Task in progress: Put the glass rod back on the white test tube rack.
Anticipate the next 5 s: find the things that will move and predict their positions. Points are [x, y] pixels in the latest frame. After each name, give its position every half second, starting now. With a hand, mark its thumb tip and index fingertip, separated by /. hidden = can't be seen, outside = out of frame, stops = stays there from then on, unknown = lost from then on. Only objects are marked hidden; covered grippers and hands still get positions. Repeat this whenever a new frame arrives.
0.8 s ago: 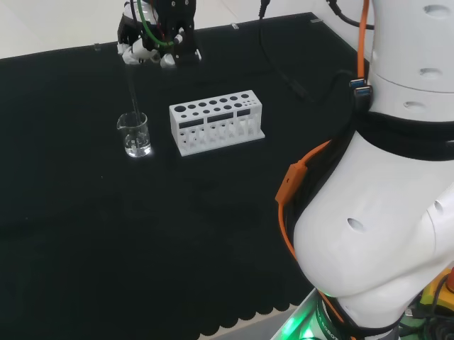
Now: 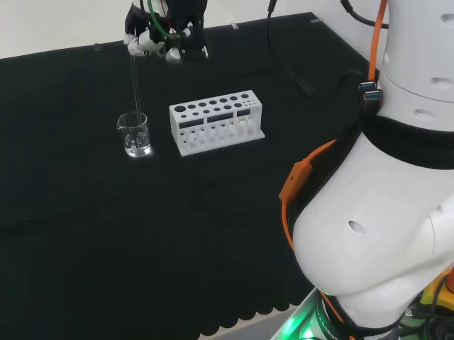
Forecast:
clear glass rod: [135, 87] [142, 72] [157, 61] [175, 51] [197, 57] [201, 59] [196, 59] [189, 62] [187, 68] [191, 70] [192, 69]
five-fingered robot hand: [128, 42]/[135, 51] [135, 26]/[141, 37] [151, 15]/[157, 25] [169, 5]/[175, 14] [193, 10]/[198, 19] [196, 13]/[201, 22] [191, 12]/[197, 22] [184, 16]/[190, 25] [182, 24]/[187, 33] [187, 25]/[192, 35] [187, 24]/[193, 34]

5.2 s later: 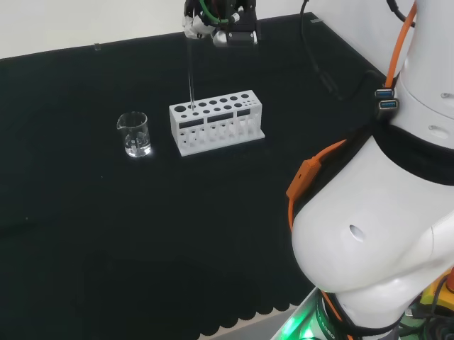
clear glass rod: [190, 69] [192, 69] [193, 73] [192, 76] [192, 83] [194, 91] [195, 98] [196, 100] [195, 100] [193, 100] [192, 101]
five-fingered robot hand: [186, 24]/[192, 34] [187, 25]/[192, 34] [190, 29]/[195, 38] [188, 31]/[193, 40] [186, 38]/[192, 47] [188, 47]/[194, 56] [191, 56]/[196, 65] [192, 58]/[198, 68] [192, 53]/[197, 68] [191, 48]/[196, 66] [189, 46]/[194, 65]

